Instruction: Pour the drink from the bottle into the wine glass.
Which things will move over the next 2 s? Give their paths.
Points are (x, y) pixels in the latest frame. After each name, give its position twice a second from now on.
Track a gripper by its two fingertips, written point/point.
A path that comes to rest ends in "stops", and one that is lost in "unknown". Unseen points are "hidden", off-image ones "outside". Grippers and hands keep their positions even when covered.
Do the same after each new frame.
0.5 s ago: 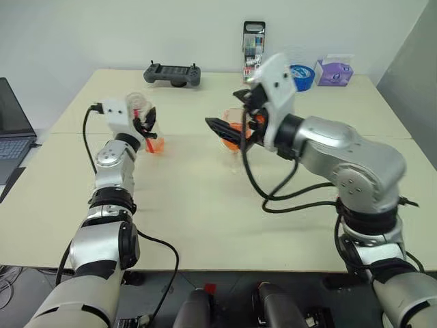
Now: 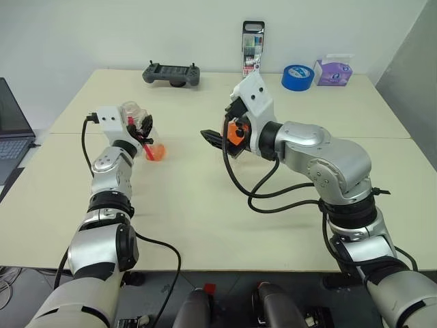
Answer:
left gripper: (125, 115)/(151, 115) (124, 120)/(159, 122) (123, 115)/(158, 117) (121, 108)/(156, 112) (122, 87)/(158, 91)
right gripper: (200, 132)/(226, 109) (203, 124)/(228, 101) (215, 123)/(238, 98) (230, 123)/(252, 95) (246, 124)/(267, 95)

